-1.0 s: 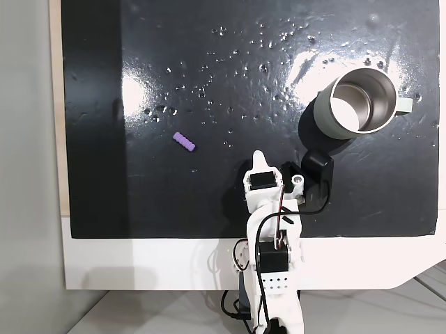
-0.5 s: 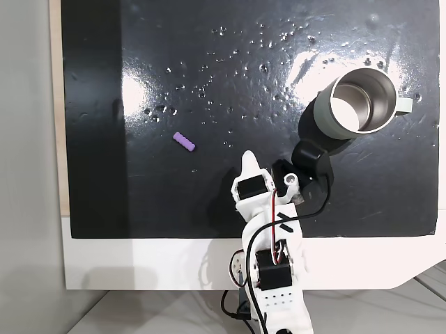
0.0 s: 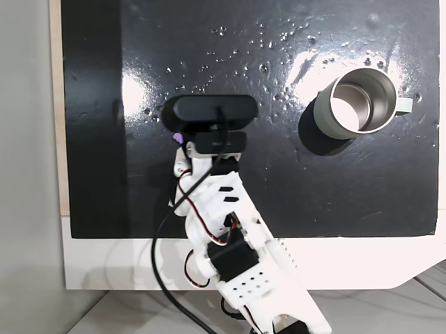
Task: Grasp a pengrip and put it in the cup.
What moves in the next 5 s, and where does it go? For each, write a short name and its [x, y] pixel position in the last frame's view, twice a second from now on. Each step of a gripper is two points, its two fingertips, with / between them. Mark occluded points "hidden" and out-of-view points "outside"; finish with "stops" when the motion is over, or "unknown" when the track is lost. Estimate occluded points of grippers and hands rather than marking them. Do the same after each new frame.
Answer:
gripper: [189, 143]/[188, 143] [181, 152]/[156, 165] [184, 145]/[159, 168] [188, 131]/[164, 156] [194, 136]/[172, 160] [194, 135]/[183, 148] [193, 135]/[192, 136] [194, 136]/[193, 137] [233, 103]/[232, 103] [333, 98]/[331, 97] [387, 73]/[386, 73]

